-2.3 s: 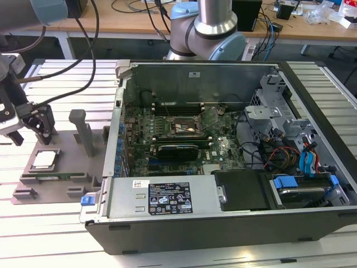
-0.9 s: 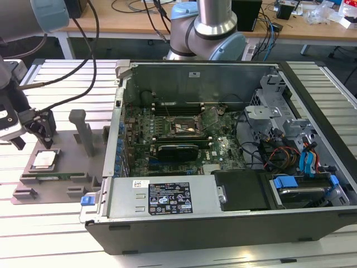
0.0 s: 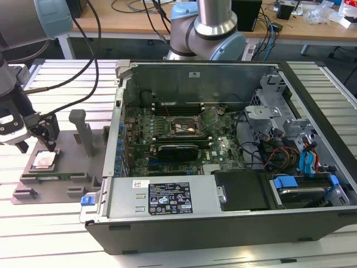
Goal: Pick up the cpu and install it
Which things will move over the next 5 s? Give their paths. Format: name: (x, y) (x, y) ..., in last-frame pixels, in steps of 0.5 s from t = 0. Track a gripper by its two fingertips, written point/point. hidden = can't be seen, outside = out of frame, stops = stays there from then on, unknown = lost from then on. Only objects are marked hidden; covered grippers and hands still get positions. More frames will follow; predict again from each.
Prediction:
gripper: (54, 150)/(30, 151) (55, 151)/(30, 153) (55, 152)/(31, 153) (56, 153)/(32, 155) (56, 154)/(32, 155) (57, 156)/(33, 157) (57, 158)/(34, 160) (58, 160)/(34, 161) stops

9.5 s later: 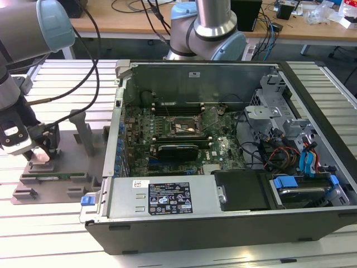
silver square cpu: (41, 155) (40, 154) (39, 153) (38, 152) (37, 150) (35, 149) (34, 148) (33, 146) (31, 145) (30, 143) (29, 142)
gripper: (55, 157)/(35, 158) (54, 156)/(35, 157) (53, 155)/(34, 156) (53, 154)/(33, 155) (52, 152)/(32, 154) (51, 151)/(31, 152) (49, 149)/(29, 150) (48, 147)/(28, 149) (48, 146)/(27, 148) (47, 145)/(26, 147) (46, 144)/(25, 145)

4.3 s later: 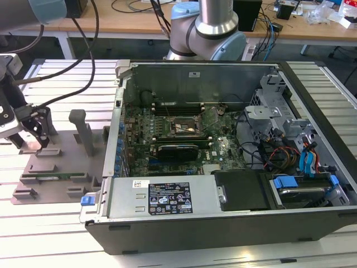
silver square cpu: (31, 144) (30, 143) (28, 141) (27, 140) (26, 138) (25, 137) (24, 136) (23, 134) (22, 133) (21, 131) (20, 130)
gripper: (47, 146)/(27, 147) (46, 144)/(26, 146) (46, 143)/(25, 145) (44, 141)/(23, 142) (44, 140)/(22, 141) (43, 139)/(21, 140) (42, 137)/(20, 138) (41, 136)/(19, 137) (40, 135)/(18, 136) (40, 134)/(17, 135) (38, 132)/(16, 133)

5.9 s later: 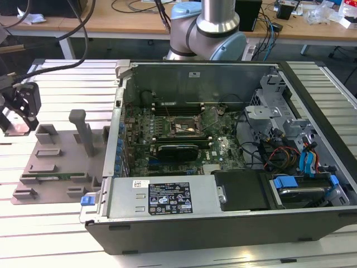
silver square cpu: (17, 127) (16, 125) (14, 123) (12, 120) (11, 118) (9, 116) (7, 112) (5, 109) (3, 105) (1, 101) (0, 97)
gripper: (36, 129)/(14, 130) (35, 127)/(12, 128) (34, 125)/(11, 126) (33, 123)/(9, 124) (31, 120)/(7, 122) (30, 119)/(6, 120) (28, 116)/(4, 118) (26, 114)/(2, 115) (25, 112)/(1, 113) (23, 109)/outside (18, 101)/outside

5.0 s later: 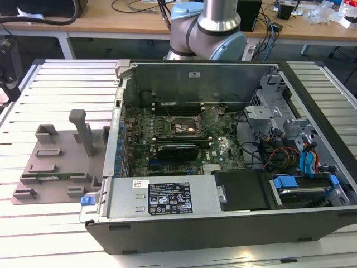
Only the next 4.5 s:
silver square cpu: (0, 97) (0, 94) hidden hidden hidden (0, 83) (5, 83) (12, 83) (18, 83) (23, 83)
gripper: (18, 101)/outside (17, 98)/outside (14, 94)/outside (12, 91)/outside (12, 88)/outside (17, 88)/outside (28, 88)/(1, 89) (34, 88)/(7, 89) (40, 88)/(13, 89) (47, 88)/(20, 89)

